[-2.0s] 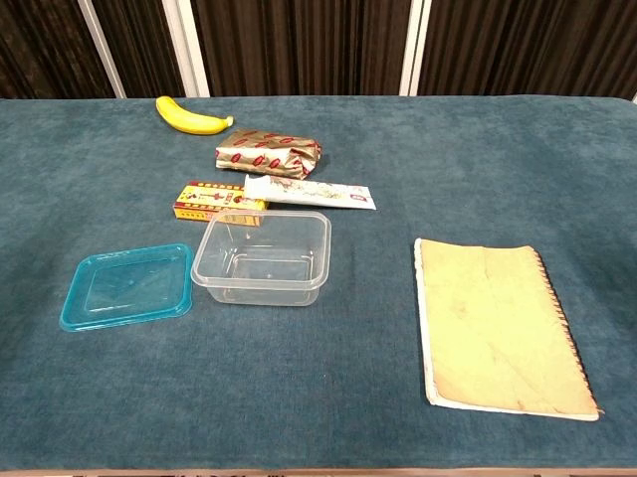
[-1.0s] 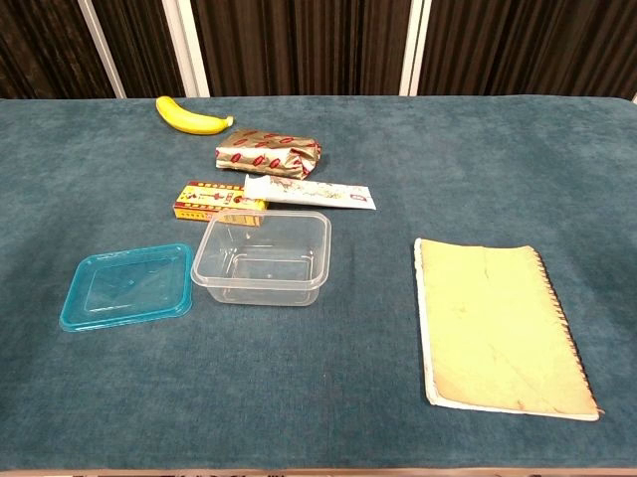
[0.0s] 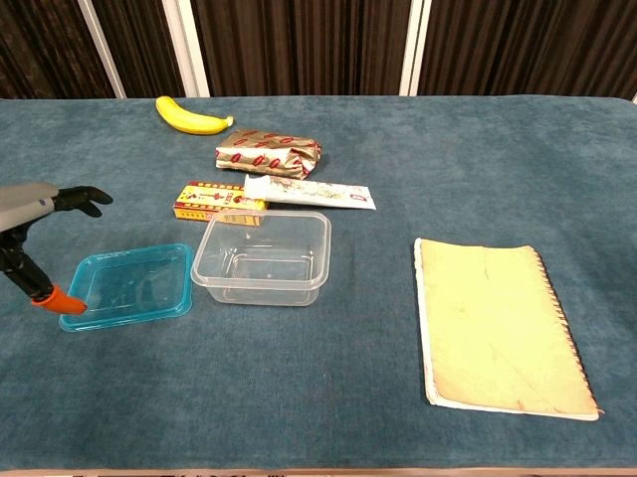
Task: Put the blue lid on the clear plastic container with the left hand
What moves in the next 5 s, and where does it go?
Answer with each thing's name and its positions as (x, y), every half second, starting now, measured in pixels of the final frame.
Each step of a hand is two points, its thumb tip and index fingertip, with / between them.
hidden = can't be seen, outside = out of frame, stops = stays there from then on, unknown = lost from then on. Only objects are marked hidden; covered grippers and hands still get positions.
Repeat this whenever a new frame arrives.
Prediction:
blue plastic lid: (129, 286) (129, 286) (129, 286) (129, 286) (129, 286) (130, 287) (131, 282) (128, 256) (148, 200) (229, 210) (255, 230)
left robot hand with orange thumb tip: (85, 309)/(99, 215) (99, 316)/(110, 224) (117, 332)/(130, 241) (117, 332)/(131, 241) (120, 334)/(133, 247) (121, 334)/(134, 248) (122, 328)/(136, 243) (119, 302)/(132, 218) (134, 249)/(154, 160) (211, 258)/(235, 169) (240, 278)/(257, 190)

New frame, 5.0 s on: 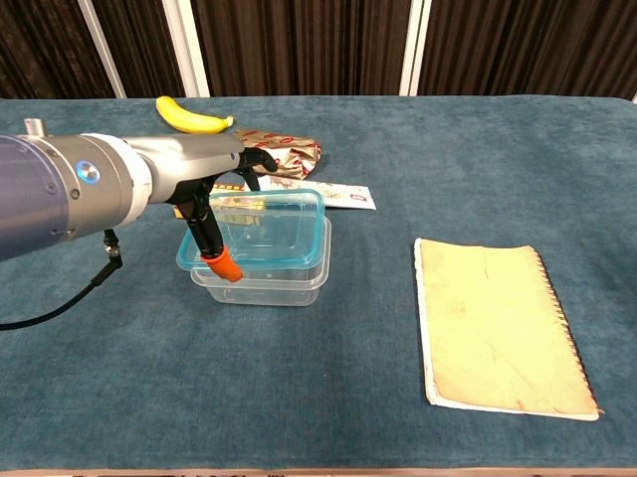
blue plastic lid: (255, 230) (253, 236) (257, 240) stops
left robot hand with orange thumb tip: (240, 278)/(257, 190) (239, 282)/(254, 197) (244, 287)/(262, 200) (245, 291)/(263, 203) (243, 291)/(260, 203) (243, 289)/(259, 203) (249, 291)/(268, 203) (250, 291)/(268, 203) (250, 291)/(265, 204) (245, 290)/(267, 197) (248, 288)/(280, 187)

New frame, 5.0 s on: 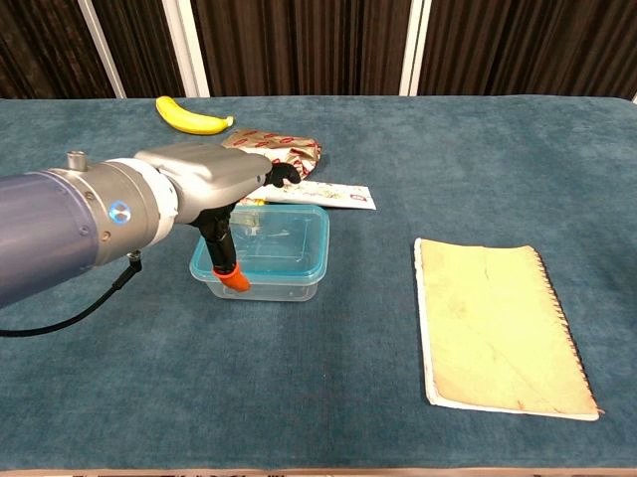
left robot hand with orange thumb tip: (248, 288)/(280, 187) (259, 192)/(273, 169) (264, 169)/(266, 172) (282, 181)/(284, 185) (307, 194)/(309, 197) (317, 205)/(318, 208) (315, 206)/(317, 210) (311, 210)/(313, 214) (311, 215)/(313, 218) (312, 216)/(313, 220) (316, 213)/(318, 216)

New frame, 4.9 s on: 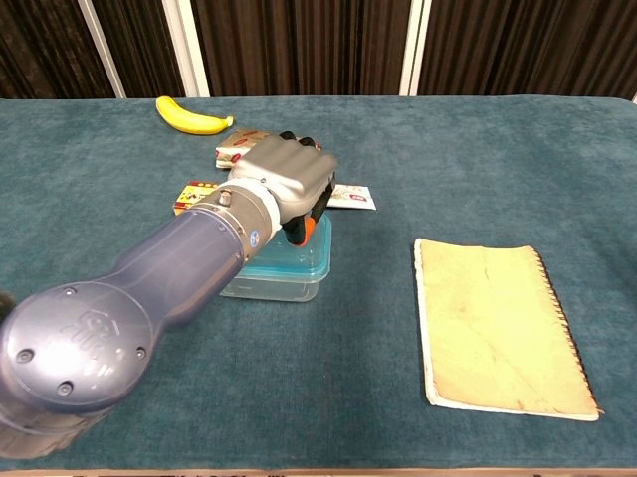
blue plastic lid: (264, 242) (263, 246) (263, 246) (263, 246) (263, 246) (263, 246) (264, 251) (267, 256) (264, 254) (261, 236) (261, 236)
left robot hand with orange thumb tip: (313, 220)/(314, 223) (331, 186)/(333, 190) (312, 216)/(315, 219) (295, 244)/(298, 248) (294, 253)/(297, 257) (300, 262)/(304, 266) (302, 270)/(305, 274) (303, 281)/(306, 284) (298, 281)/(301, 284) (254, 212)/(266, 188) (108, 110)/(134, 2)

